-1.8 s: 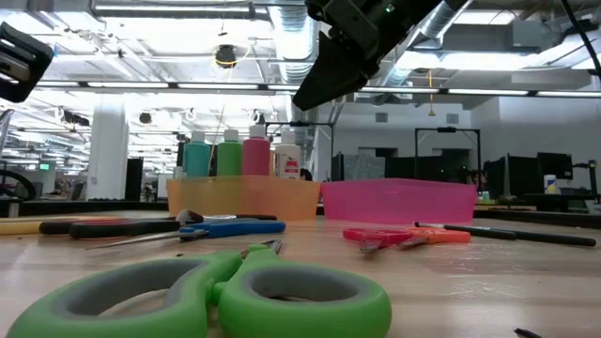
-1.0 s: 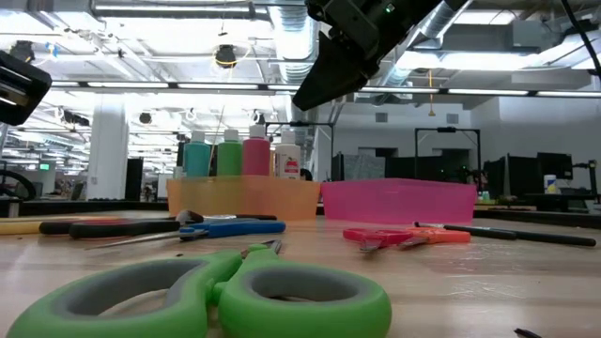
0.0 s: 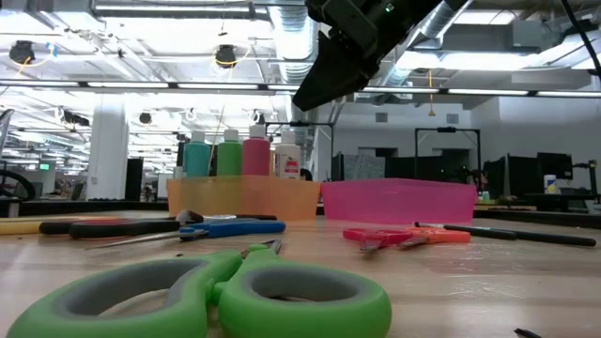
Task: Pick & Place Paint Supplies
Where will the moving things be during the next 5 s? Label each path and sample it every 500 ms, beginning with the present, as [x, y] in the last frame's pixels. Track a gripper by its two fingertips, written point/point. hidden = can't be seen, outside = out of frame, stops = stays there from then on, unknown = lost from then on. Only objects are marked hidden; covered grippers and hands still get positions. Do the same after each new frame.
robot's left gripper: outside [202, 66]/[210, 62] [190, 150]/[212, 149] [171, 185]/[196, 187] [175, 206]/[199, 206] [178, 214]/[200, 217] [184, 216]/[191, 217] [188, 216]/[188, 216] [201, 195]/[201, 195] [208, 207]/[210, 207] [224, 204]/[237, 201]

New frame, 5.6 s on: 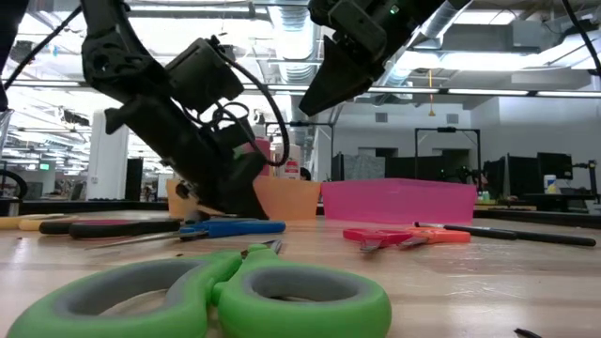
fluffy-headed paintbrush: [226, 218] [224, 217] [226, 209] [234, 132] hidden hidden hidden hidden hidden hidden hidden
robot's left gripper: [252, 218]/[263, 219] [247, 222]/[253, 222] [257, 216]/[261, 216] [270, 138]/[273, 135] [262, 22]/[263, 16] outside outside outside outside outside outside
robot's right gripper: [301, 111]/[306, 115] [302, 112]/[307, 116] [303, 113]/[307, 116] [312, 122]/[317, 125] [315, 124]/[320, 127] [314, 123]/[318, 126] [313, 123]/[318, 126] [312, 122]/[317, 126] [305, 115]/[310, 119] stops

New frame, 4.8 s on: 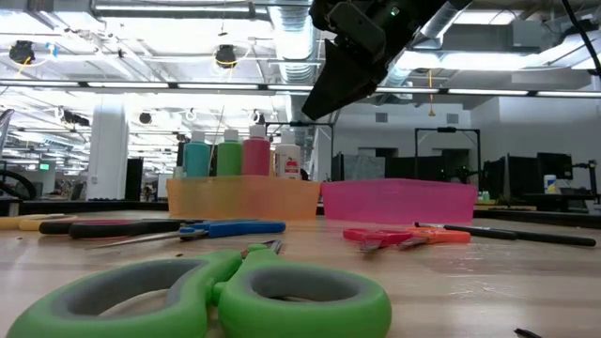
robot's left gripper: outside outside outside outside [218, 66]/[216, 55] [242, 152]/[244, 148] [248, 171]/[246, 169] [250, 182]/[246, 180] [250, 182]/[246, 179] [250, 182]/[244, 178] [253, 178]/[249, 174]
robot's right gripper: [304, 115]/[310, 119] [304, 115]/[310, 119] [304, 115]/[310, 119] [304, 115]/[310, 119] [305, 112]/[310, 117] [345, 5]/[342, 16] outside [464, 8]/[461, 15] [468, 65]/[468, 66] [467, 96]/[467, 96] [484, 64]/[484, 64]

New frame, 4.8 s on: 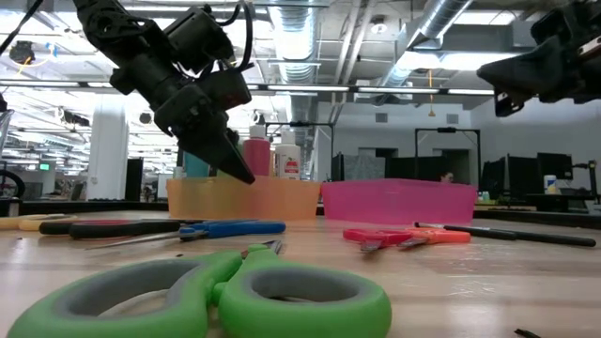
thin black paintbrush: [195, 220] [195, 220] [195, 220] [195, 220] [195, 219] [194, 219] [193, 218] [202, 199] [210, 114] [169, 19] hidden
robot's left gripper: [251, 180]/[246, 177] [253, 178]/[248, 175] [253, 178]/[249, 174] [253, 179]/[250, 175] [257, 196]/[254, 196] [258, 219]/[255, 221] [247, 228]/[247, 228] [262, 192]/[262, 192] [270, 77]/[270, 77] outside outside
robot's right gripper: [478, 73]/[478, 73] [469, 69]/[469, 69] [466, 89]/[466, 89] stops

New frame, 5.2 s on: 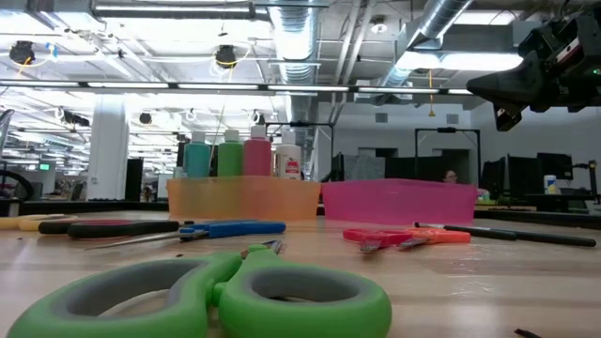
robot's left gripper: outside outside outside outside outside outside [285, 1]/outside [375, 68]/[377, 57] [403, 118]/[405, 113] [420, 147]/[423, 144] [442, 182]/[446, 181]

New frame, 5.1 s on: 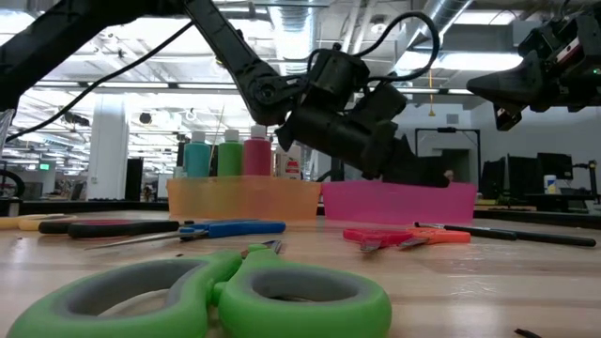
black paintbrush with silver ferrule: [467, 230] [467, 230] [467, 230] [467, 230] [467, 230] [467, 230] [474, 232] [483, 235] [492, 237] stops
robot's left gripper: [440, 184]/[444, 184] [438, 193]/[442, 192] [441, 176]/[446, 175] [422, 193]/[427, 195] [421, 195]/[427, 198] [424, 197]/[430, 199] [419, 216]/[424, 219] [416, 228]/[421, 231] [432, 185]/[436, 185] [426, 182]/[423, 181] [451, 160]/[449, 162]

